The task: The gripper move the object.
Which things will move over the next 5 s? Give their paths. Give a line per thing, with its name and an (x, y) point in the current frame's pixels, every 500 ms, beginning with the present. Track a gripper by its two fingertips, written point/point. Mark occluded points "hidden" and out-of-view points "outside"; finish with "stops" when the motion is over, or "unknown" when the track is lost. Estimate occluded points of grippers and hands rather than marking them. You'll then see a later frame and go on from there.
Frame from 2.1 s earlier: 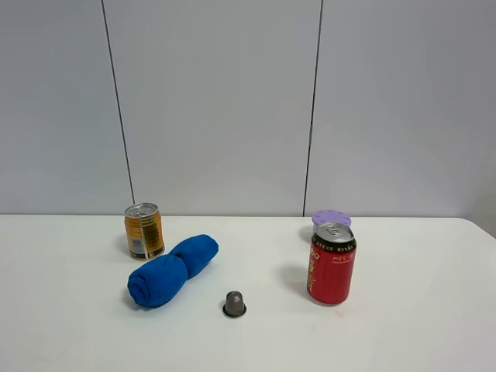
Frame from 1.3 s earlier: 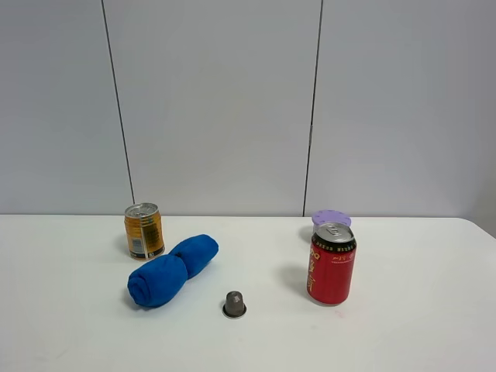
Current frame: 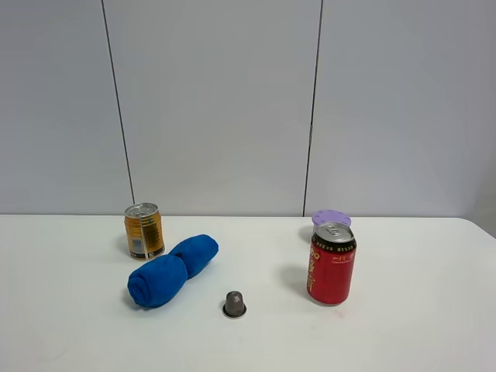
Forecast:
gold drink can: (144, 231) (144, 231) (144, 231) (144, 231) (144, 231) (144, 231) (144, 231) (144, 231) (144, 231) (148, 225) (155, 214)
black robot gripper: outside outside outside (98, 128)/(60, 116) (132, 163)/(96, 151) (156, 192)/(124, 180) (158, 208)/(128, 192) (159, 221)/(130, 204) (162, 234)/(134, 217) (165, 237)/(140, 221) (166, 232)/(146, 217)

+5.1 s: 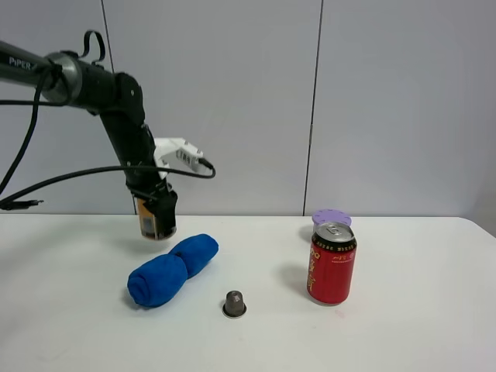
gold drink can: (156, 212) (221, 132) (267, 163) (287, 205) (291, 222) (287, 222) (285, 222) (284, 228) (283, 235) stops
black robot gripper: (167, 231)/(147, 217) (238, 148)/(217, 138) (284, 180)/(263, 169) (303, 223)/(282, 211) (306, 241)/(286, 228) (301, 242)/(281, 228) (299, 242)/(280, 228) (300, 245)/(277, 229) (302, 249)/(274, 230) (282, 160)/(256, 140) outside

